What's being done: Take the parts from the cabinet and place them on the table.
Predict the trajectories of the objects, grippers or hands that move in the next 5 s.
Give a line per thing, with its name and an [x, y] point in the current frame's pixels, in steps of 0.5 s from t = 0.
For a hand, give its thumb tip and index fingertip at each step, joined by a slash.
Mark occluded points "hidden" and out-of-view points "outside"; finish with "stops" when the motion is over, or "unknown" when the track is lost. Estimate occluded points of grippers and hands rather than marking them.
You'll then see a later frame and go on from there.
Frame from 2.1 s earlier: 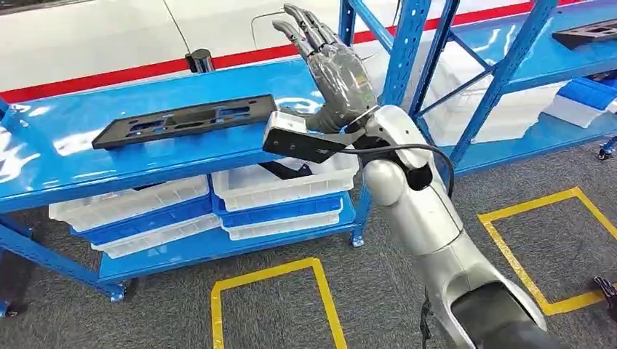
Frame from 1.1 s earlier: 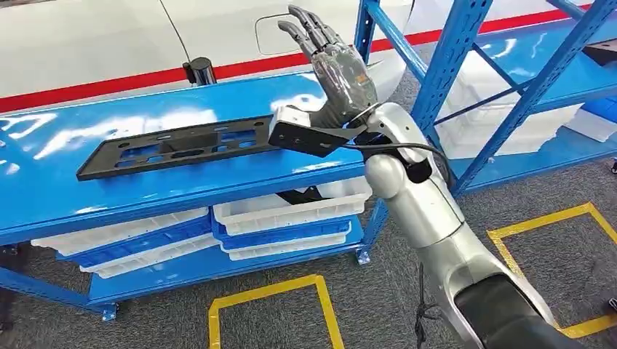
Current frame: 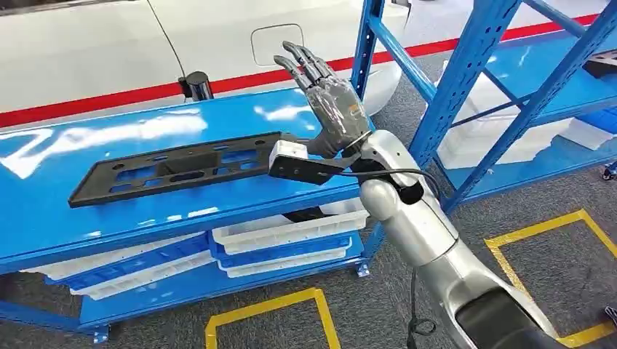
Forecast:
black plastic license plate bracket: [183, 169] [188, 175] [192, 181] [190, 181] [187, 187] [175, 203] [191, 201] [191, 201] [190, 201] [191, 199] [196, 192]
right robot hand: [282, 136]/[275, 58] [288, 136]/[282, 56] [293, 136]/[288, 54] [291, 136]/[285, 55] [289, 139]/[283, 56] [293, 139]/[288, 56] [265, 178]/[251, 106] [251, 193]/[237, 126] [238, 208]/[224, 145] [230, 218]/[217, 161] [248, 207]/[237, 163]

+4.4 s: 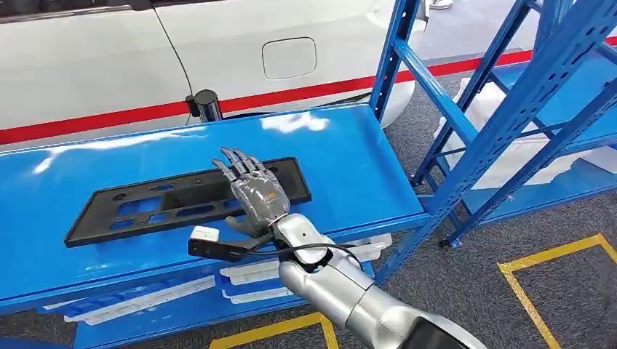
black plastic license plate bracket: [190, 201] [195, 194] [200, 187] [204, 180] [222, 159] [183, 75] [193, 121] [238, 190] [270, 233] [284, 239] [298, 247]
right robot hand: [227, 220]/[213, 161] [245, 210]/[233, 163] [263, 199]/[253, 165] [281, 189]/[273, 167] [291, 181]/[285, 162] [313, 138]/[308, 118] [334, 138]/[333, 119] [346, 142]/[344, 125] [360, 146]/[358, 131] [377, 151]/[375, 135] [394, 160]/[391, 144]

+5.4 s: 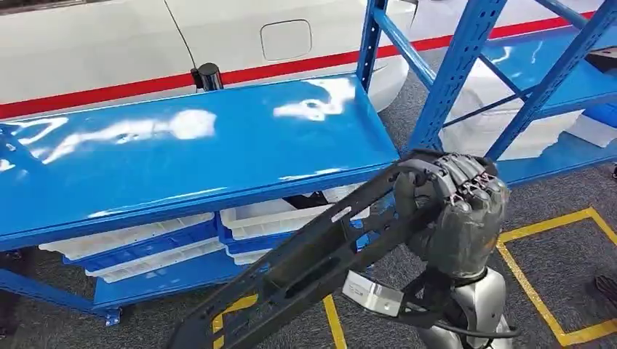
black plastic license plate bracket: [313, 262] [327, 280] [332, 284] [318, 254] [304, 198] [285, 154] [279, 135] [272, 129] [260, 139] [264, 149] [281, 157]
right robot hand: [405, 183]/[400, 166] [428, 212]/[424, 197] [426, 209]/[423, 194] [416, 165]/[411, 151] [391, 111]/[387, 96] [363, 65]/[359, 50] [354, 33]/[349, 19] [349, 16]/[344, 2] [342, 19]/[337, 5] [348, 24]/[343, 11] [373, 34]/[369, 23]

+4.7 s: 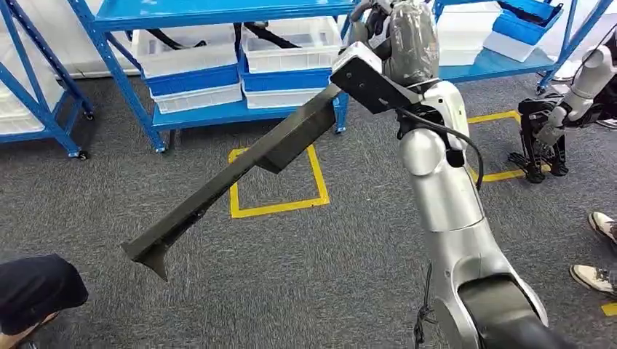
black plastic license plate bracket: [272, 152] [289, 162] [310, 201] [310, 201] [310, 201] [319, 197] [328, 193] [366, 202] [404, 211] [443, 221] [525, 208]
right robot hand: [358, 27]/[353, 16] [387, 40]/[383, 29] [413, 77]/[409, 65] [413, 78]/[409, 66] [413, 78]/[409, 67] [420, 69]/[418, 56] [428, 60]/[428, 46] [474, 83]/[476, 70] [520, 105]/[524, 93] [570, 131]/[576, 120] outside

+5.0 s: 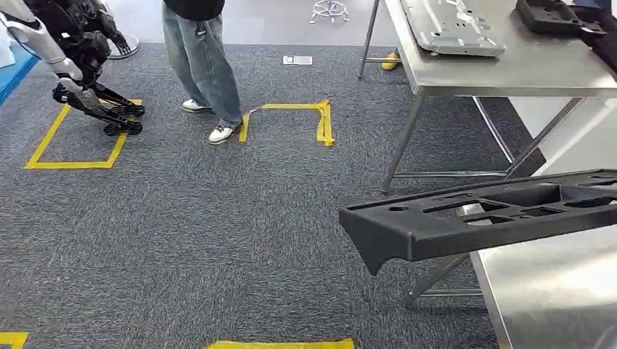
black plastic license plate bracket: [530, 207] [557, 194] [568, 168] [577, 161] [591, 185] [590, 196] [584, 200] [549, 193] [472, 158] [459, 150] [431, 161]
right robot hand: outside outside outside outside outside outside outside outside [563, 140]/[569, 123] [539, 126]/[545, 111] [502, 142]/[509, 125]

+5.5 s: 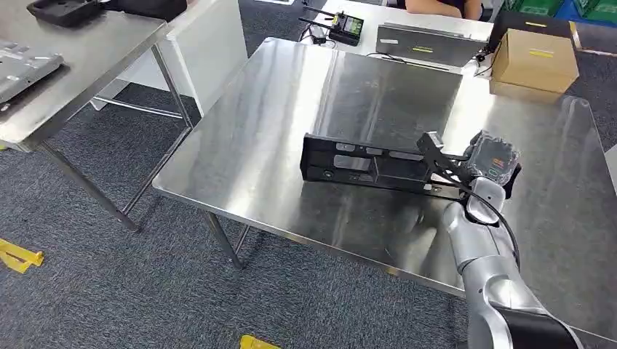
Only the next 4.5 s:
black plastic license plate bracket: [405, 171] [400, 175] [397, 180] [439, 92] [453, 14] [448, 63] [452, 97] [455, 132] [443, 165] [404, 171]
right robot hand: [468, 156]/[474, 139] [463, 161]/[505, 130] [461, 174]/[495, 134] [546, 69]/[582, 27] outside outside outside outside [512, 131]/[532, 112] [461, 150]/[478, 132]

